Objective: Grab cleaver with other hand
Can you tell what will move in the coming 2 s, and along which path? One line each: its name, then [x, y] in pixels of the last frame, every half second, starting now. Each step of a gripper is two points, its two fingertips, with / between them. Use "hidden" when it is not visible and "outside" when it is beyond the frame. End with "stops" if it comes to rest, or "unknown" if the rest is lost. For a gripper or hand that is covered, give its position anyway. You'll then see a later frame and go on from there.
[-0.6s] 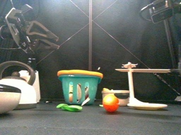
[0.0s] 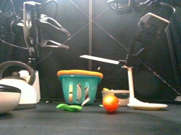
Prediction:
cleaver with black handle: [107, 61] [99, 57] [96, 57] [95, 60] [94, 61]
left gripper: [70, 35]/[68, 47] [77, 43]/[75, 55] [79, 48]/[78, 57] [79, 51]/[78, 55] [79, 52]/[78, 54]
right gripper: [128, 66]/[126, 62] [120, 62]/[118, 59] [115, 61]/[113, 58] [113, 62]/[110, 59] [111, 63]/[108, 60]

